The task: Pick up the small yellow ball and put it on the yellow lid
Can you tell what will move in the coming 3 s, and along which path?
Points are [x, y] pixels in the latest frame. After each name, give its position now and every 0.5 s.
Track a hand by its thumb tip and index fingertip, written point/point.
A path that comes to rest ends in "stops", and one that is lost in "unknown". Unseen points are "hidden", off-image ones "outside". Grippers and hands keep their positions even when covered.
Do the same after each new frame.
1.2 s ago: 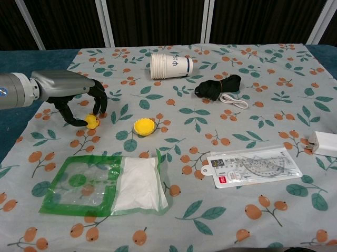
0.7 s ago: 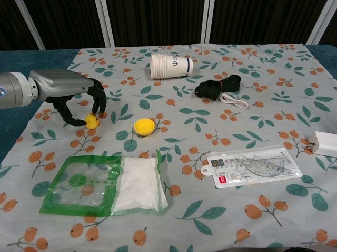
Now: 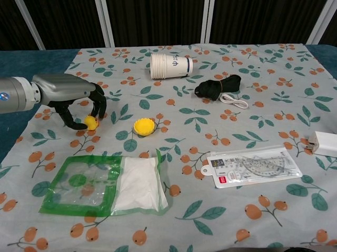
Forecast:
small yellow duck ball: [91, 123] [92, 122] [106, 96] [135, 107] [144, 121] [144, 125] [144, 125]
robot hand: [86, 127]/[101, 118] [88, 126]/[98, 119] [103, 100]/[112, 92] [132, 111]/[142, 103] [139, 126]/[157, 110] [135, 128]/[170, 94] [82, 80]/[117, 24]

